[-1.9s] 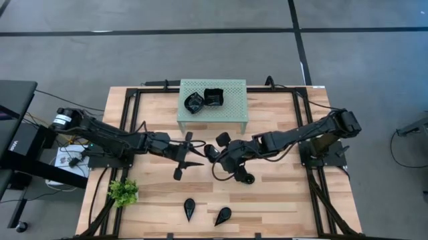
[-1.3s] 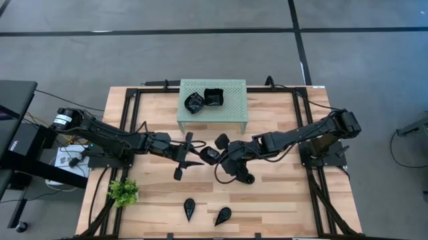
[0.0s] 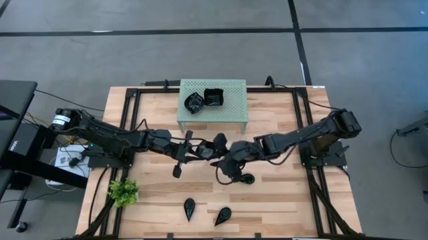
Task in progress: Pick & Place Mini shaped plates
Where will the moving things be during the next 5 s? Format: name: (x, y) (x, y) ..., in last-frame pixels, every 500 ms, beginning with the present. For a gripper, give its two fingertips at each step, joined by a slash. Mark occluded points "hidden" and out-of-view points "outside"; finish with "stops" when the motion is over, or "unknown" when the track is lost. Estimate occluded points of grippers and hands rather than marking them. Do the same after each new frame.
black leaf-shaped dish: (206, 151) (206, 143) (193, 103) stops
robot's left gripper: (204, 160)/(204, 160) (205, 152)/(205, 153) (192, 113)/(192, 113) (191, 110)/(191, 110) (195, 107)/(194, 111) (197, 123)/(196, 127) (194, 161)/(192, 165) stops
robot's right gripper: (210, 164)/(207, 159) (220, 163)/(219, 158) (231, 164)/(231, 158) (229, 177)/(227, 172) (228, 178)/(227, 172) (228, 178)/(226, 172) (218, 167)/(218, 162) (244, 160)/(246, 156) (249, 156)/(252, 153) (251, 157)/(252, 155) (238, 169)/(238, 169)

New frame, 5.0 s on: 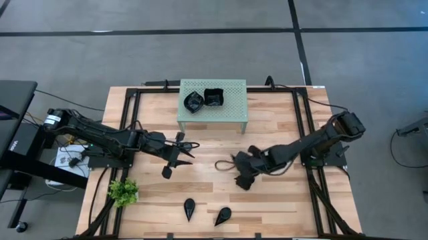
black teardrop dish: (255, 153) (238, 117) (233, 101) stops
black teardrop dish: (246, 179) (246, 179) (246, 179) (246, 179) (246, 179) hidden hidden hidden hidden hidden (227, 153)
robot's right gripper: (238, 169)/(238, 169) (226, 128)/(226, 127) (228, 109)/(228, 109) (230, 108)/(232, 105) (225, 127)/(227, 123) (242, 193)/(242, 188) (243, 187)/(244, 183) (244, 183)/(246, 179) (247, 183)/(248, 179) (242, 181)/(242, 181) (229, 139)/(229, 139)

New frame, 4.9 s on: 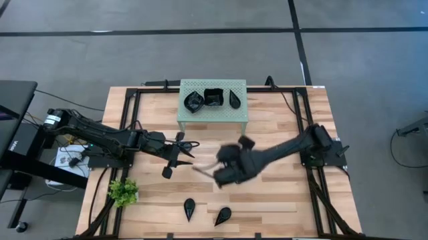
black teardrop dish: (227, 153) hidden hidden hidden hidden (234, 99) stops
robot's left gripper: (195, 158)/(193, 164) (195, 158)/(193, 164) (195, 158)/(193, 164) (195, 158)/(193, 164) (195, 158)/(193, 164) (195, 158)/(193, 164) (195, 158)/(193, 164) (195, 160)/(192, 165) (196, 164)/(195, 168) (195, 150)/(195, 157) (189, 148)/(189, 153)
robot's right gripper: (229, 152)/(229, 152) (230, 101)/(231, 101) (231, 101)/(232, 100) (231, 101)/(233, 100) (233, 106)/(235, 104) (243, 113)/(243, 113) (241, 107)/(241, 107) (234, 136)/(234, 136) (239, 169)/(239, 169) (248, 161)/(248, 161) (253, 161)/(252, 160)

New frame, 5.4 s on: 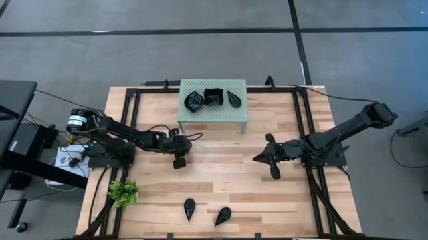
black teardrop dish: hidden (204, 170) (225, 134) (232, 129) (207, 157) (190, 174) (188, 173) (189, 173) (190, 173) (191, 170) (197, 162)
robot's left gripper: (188, 148)/(188, 151) (200, 173)/(200, 173) (228, 143)/(228, 143) (236, 129)/(236, 129) (204, 170)/(203, 170) (184, 181)/(184, 181) (186, 179)/(186, 179) (187, 179)/(187, 179) (188, 179)/(187, 179) (192, 176)/(189, 178) (189, 166)/(186, 169)
robot's right gripper: (253, 160)/(253, 160) (252, 159)/(252, 159) (252, 159)/(252, 159) (250, 151)/(250, 151) (244, 152)/(244, 151) (209, 181)/(207, 176) (195, 179)/(193, 174) (195, 179)/(193, 176) (195, 178)/(194, 177) (195, 175)/(194, 175) (198, 173)/(197, 172)

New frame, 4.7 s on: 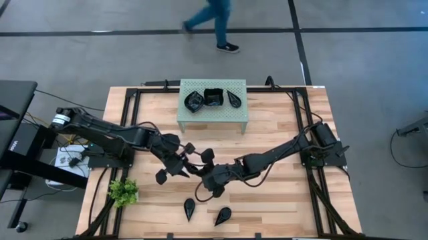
black teardrop dish: (191, 169) (201, 158) (232, 119) (233, 101) (233, 100) (233, 99) stops
robot's left gripper: (192, 174)/(190, 177) (183, 160)/(181, 164) stops
robot's right gripper: (195, 174)/(195, 173) (204, 166)/(203, 165) (233, 128)/(233, 127) (236, 109)/(235, 108) (237, 107)/(236, 106) (239, 106)/(238, 104) (237, 107)/(236, 106) (236, 110)/(235, 108) (234, 109)/(234, 107) (234, 109)/(234, 105) (234, 107)/(236, 98)

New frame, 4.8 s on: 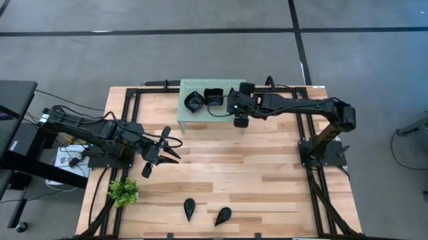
black teardrop dish: (223, 216) (223, 216) (223, 216) (223, 216) (223, 210) (223, 193) (222, 177) (227, 137) (233, 93) hidden hidden
robot's left gripper: (181, 159)/(179, 162) (181, 159)/(179, 162) (184, 161)/(182, 165) (189, 175)/(187, 178) stops
robot's right gripper: (234, 107)/(236, 99) (232, 111)/(233, 103) (227, 145)/(227, 138) (232, 207)/(230, 201) (232, 220)/(229, 214) (228, 216)/(227, 214) (219, 196)/(219, 196) (224, 140)/(224, 140) (229, 100)/(229, 100) (226, 99)/(227, 99) (227, 97)/(229, 96)

